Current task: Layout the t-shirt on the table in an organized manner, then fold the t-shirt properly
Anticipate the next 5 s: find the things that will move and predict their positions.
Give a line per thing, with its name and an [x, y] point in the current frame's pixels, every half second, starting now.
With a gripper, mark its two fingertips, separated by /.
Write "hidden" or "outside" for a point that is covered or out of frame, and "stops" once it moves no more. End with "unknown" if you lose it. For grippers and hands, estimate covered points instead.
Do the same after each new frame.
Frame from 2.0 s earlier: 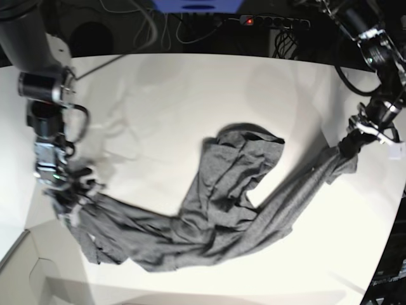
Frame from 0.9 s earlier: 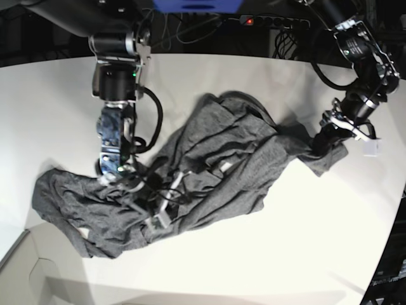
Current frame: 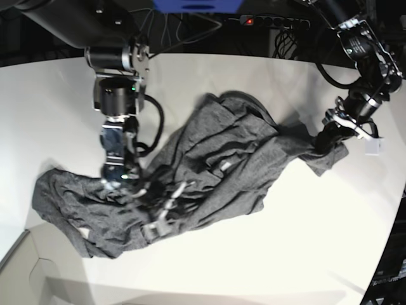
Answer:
grey t-shirt: [185, 179] [187, 177] [143, 166] [130, 156] [130, 146] [130, 146] [129, 146] [130, 154] [133, 173] [132, 158] [134, 153]
robot's left gripper: [321, 149]/[320, 149] [302, 167]/[300, 167] [245, 153]/[243, 151] [206, 93]/[204, 91] [235, 102]/[216, 78] [270, 126]/[247, 118] [246, 145]/[227, 141] [269, 191]/[268, 191] [276, 227]/[275, 227] [273, 142]/[272, 142] [272, 114]/[265, 110]
robot's right gripper: [182, 213]/[181, 213] [83, 224]/[81, 224] outside outside outside outside outside outside outside [2, 126]/[1, 126] [9, 131]/[8, 131]

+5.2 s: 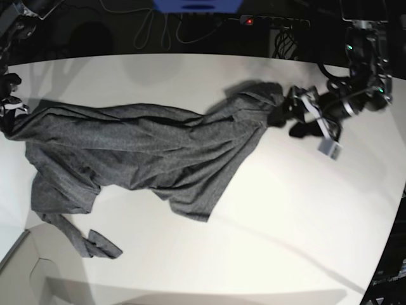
grey t-shirt: [136, 152] [136, 152] [136, 152] [136, 152] [160, 156] [171, 159] [178, 160] stops
robot's left gripper: [289, 133]/[270, 122] [285, 213]/[266, 210] [212, 193]/[189, 186] [209, 197]/[201, 196] [272, 224]/[272, 224] [309, 244]/[309, 244] [312, 243]/[311, 243] [311, 235]/[310, 235] [314, 231]/[314, 231] stops
robot's right gripper: [9, 131]/[8, 131] [13, 130]/[12, 130] [17, 128]/[16, 127] [17, 128]/[16, 128] [17, 127]/[16, 126] [23, 104]/[22, 103] [45, 97]/[41, 96] [11, 108]/outside [75, 175]/[61, 175] [75, 165]/[62, 165] [18, 164]/[16, 164]

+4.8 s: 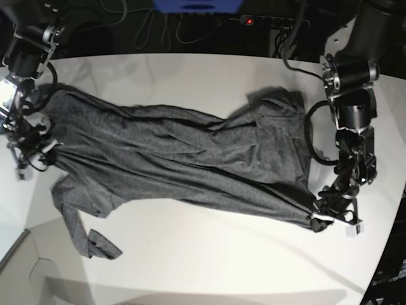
grey t-shirt: [176, 159] [173, 157] [174, 156] [166, 148] [165, 145] [163, 144] [159, 142] stops
robot's left gripper: [315, 230]/[314, 231] [312, 231]/[312, 231] [308, 227]/[308, 227] [303, 205]/[303, 205] [303, 187]/[303, 187] [294, 208]/[294, 208] [212, 165]/[211, 165] [216, 168]/[199, 161] [229, 186]/[213, 186] [232, 174]/[217, 175] [239, 187]/[224, 189]
robot's right gripper: [54, 160]/[53, 160] [22, 134]/[21, 134] [29, 117]/[27, 117] [17, 104]/[16, 103] [29, 97]/[28, 96] [30, 95]/[29, 95] [31, 96]/[30, 96] [31, 96]/[30, 96] [35, 99]/[33, 98] stops

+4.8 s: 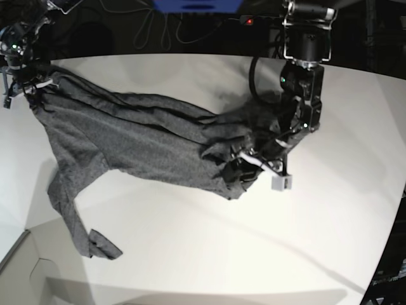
robot's left gripper: [241, 178]/[227, 179] [233, 180]/[218, 183] [226, 184]/[226, 184] [240, 200]/[240, 200] [277, 203]/[277, 203] [307, 272]/[307, 272] [293, 194]/[282, 198] [283, 182]/[268, 188] [276, 189]/[266, 193] [272, 197]/[271, 198] [275, 199]/[273, 200]
robot's right gripper: [37, 100]/[35, 100] [36, 100]/[35, 100] [36, 100]/[35, 100] [36, 100]/[35, 100] [36, 100]/[34, 100] [35, 99]/[34, 99] [39, 101]/[38, 101] [42, 104]/[40, 103] [42, 104]/[40, 103] [36, 104]/[34, 104] [8, 121]/outside

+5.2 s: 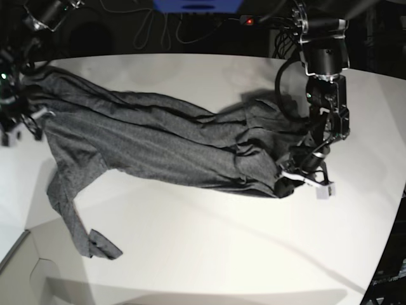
grey t-shirt: [164, 142] [164, 142] [161, 144] [165, 146] [166, 146] [166, 146] [166, 146] [166, 147] [175, 163] [178, 182] [178, 196]
robot's left gripper: [279, 196]/[278, 196] [278, 191]/[277, 191] [295, 193]/[294, 194] [305, 196]/[304, 197] [303, 190]/[302, 191] [303, 190]/[302, 191] [302, 191]/[301, 191] [302, 191]/[301, 191] [303, 237]/[302, 237] [296, 271]/[295, 272] [294, 285]/[293, 286]
robot's right gripper: [38, 137]/[19, 135] [77, 170]/[60, 169] [46, 192]/[45, 192] [32, 139]/[31, 139] [47, 144]/[46, 144] [128, 169]/[110, 176] [130, 174]/[115, 181] [122, 175]/[121, 176] [109, 222]/[108, 223] [111, 261]/[111, 261] [110, 279]/[109, 279]

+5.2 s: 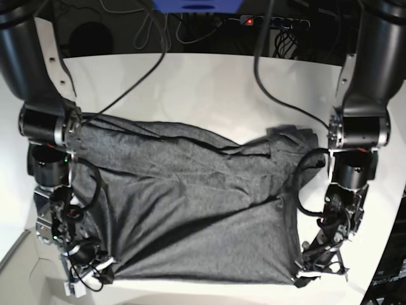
grey t-shirt: [178, 200] [179, 190] [179, 189] [179, 189] [179, 189] [181, 187] [184, 175] [181, 158] [182, 155] stops
robot's left gripper: [298, 286]/[297, 286] [326, 269]/[308, 284] [315, 225]/[293, 239] [333, 161]/[311, 173] [319, 145]/[299, 159] [312, 144]/[311, 144] [335, 130]/[334, 130] [332, 122]/[332, 122] [325, 108]/[321, 109] [370, 109]/[363, 114] [294, 164]/[286, 169]
robot's right gripper: [110, 280]/[109, 280] [131, 273]/[113, 273] [87, 221]/[70, 220] [54, 167]/[36, 165] [95, 133]/[76, 135] [96, 131]/[78, 132] [88, 112]/[75, 113] [60, 85]/[46, 88] [76, 115]/[55, 118] [77, 134]/[58, 136] [77, 138]/[58, 139]

